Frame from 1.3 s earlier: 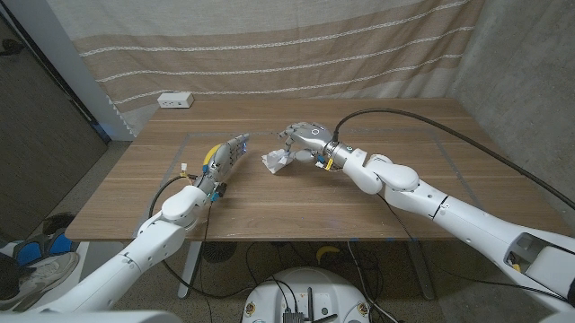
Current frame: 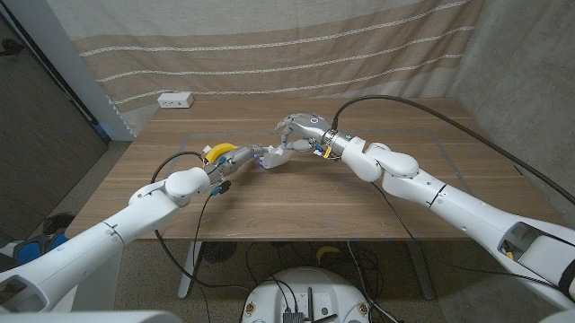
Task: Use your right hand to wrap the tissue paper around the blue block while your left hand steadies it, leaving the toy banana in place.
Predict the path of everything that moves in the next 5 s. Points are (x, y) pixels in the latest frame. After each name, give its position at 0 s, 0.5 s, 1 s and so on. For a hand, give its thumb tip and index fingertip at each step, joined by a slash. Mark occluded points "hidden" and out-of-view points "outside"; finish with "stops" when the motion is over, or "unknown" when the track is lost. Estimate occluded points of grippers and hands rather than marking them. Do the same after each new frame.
white tissue paper bundle: (275, 158) (274, 159) (272, 161) (270, 162) (267, 162) (266, 162) (266, 161) stops
left robot hand: (269, 150)/(263, 157) (270, 150)/(264, 157) (270, 148)/(264, 154) (268, 149)/(262, 155) (264, 147)/(258, 154) (255, 144)/(248, 147) (241, 138)/(226, 132) (234, 129)/(219, 122) (234, 125)/(221, 118) (235, 123)/(223, 114) (236, 121)/(226, 112)
right robot hand: (282, 146)/(283, 144) (279, 145)/(279, 143) (271, 146)/(271, 144) (265, 145)/(264, 144) (262, 146)/(260, 144) (261, 148)/(260, 145) (261, 150)/(259, 144) (261, 151)/(256, 139) (258, 144)/(259, 132) (259, 136)/(263, 126) (267, 123)/(273, 122)

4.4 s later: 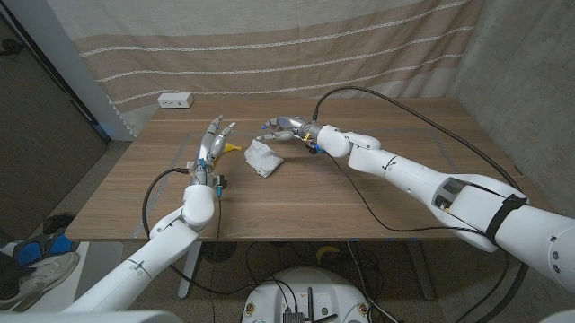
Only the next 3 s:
left robot hand: (234, 123)/(222, 115) (235, 121)/(225, 113) (237, 120)/(229, 111) (239, 117)/(235, 108) (241, 116)/(240, 108) (243, 114)/(243, 107) (246, 113)/(246, 107)
right robot hand: (257, 138)/(261, 127) (265, 125)/(271, 123) (275, 114)/(281, 118) (291, 108)/(292, 106) (311, 101)/(308, 105) (330, 102)/(326, 106) (349, 103)/(343, 107)

